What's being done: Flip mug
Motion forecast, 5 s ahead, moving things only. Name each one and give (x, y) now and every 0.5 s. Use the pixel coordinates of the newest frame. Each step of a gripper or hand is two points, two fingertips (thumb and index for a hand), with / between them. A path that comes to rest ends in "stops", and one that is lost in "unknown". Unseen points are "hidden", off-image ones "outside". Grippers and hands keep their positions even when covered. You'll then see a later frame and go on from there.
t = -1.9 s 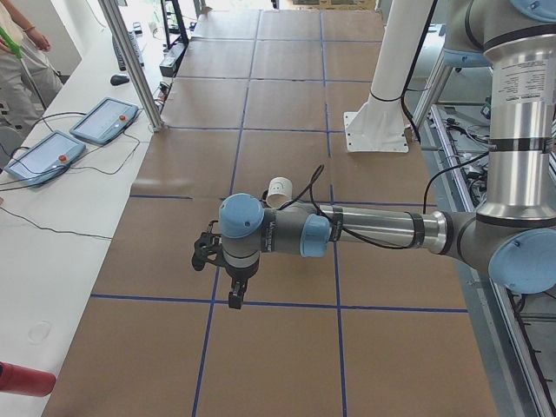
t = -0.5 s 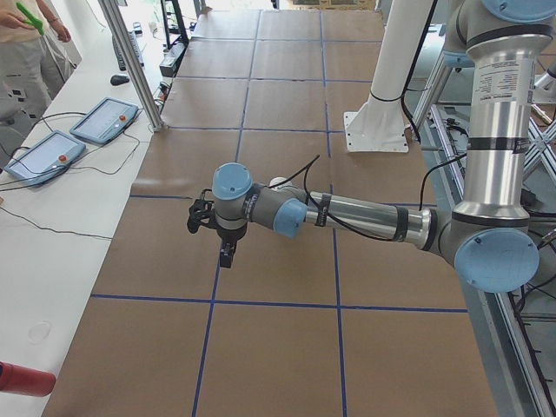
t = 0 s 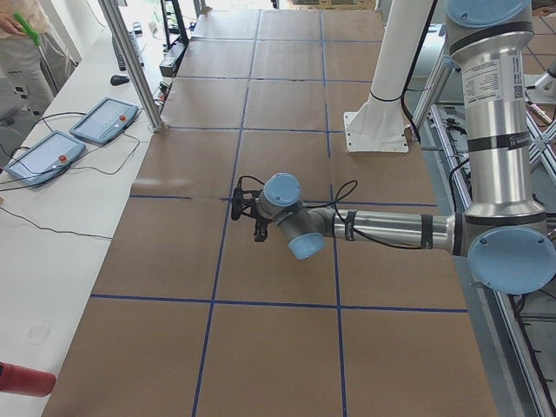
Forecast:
white mug with black handle: hidden (279, 192) (278, 188) (277, 183) (274, 173) (270, 162) (267, 149) (265, 134) (262, 118) (267, 115) (275, 119)
robot's left gripper: (254, 236)/(257, 210) (276, 207)/(275, 183) (277, 197)/(278, 174) (276, 188)/(276, 167) (275, 183)/(274, 169) (272, 164)/(272, 163) (269, 140)/(269, 139) (262, 116)/(262, 115) (255, 106)/(254, 105) (267, 112)/(267, 112) (278, 119)/(277, 118)

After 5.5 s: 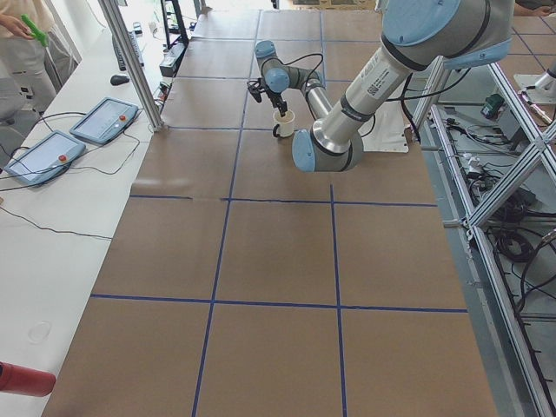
reacher stick with green handle: (45, 54) (45, 54) (45, 54) (46, 55) (48, 57) (35, 66) (22, 75) (18, 83) (17, 90) (16, 94) (16, 95)
human hand on the right: outside outside outside outside (50, 32)/(56, 38) (56, 36)/(61, 41) (62, 39)/(67, 43) stops
robot's left gripper: (283, 117)/(277, 110) (276, 118)/(271, 102) (247, 173)/(254, 155) (229, 276)/(243, 250) (240, 319)/(250, 286) (241, 310)/(247, 277) (237, 306)/(244, 273) (228, 301)/(238, 269) stops

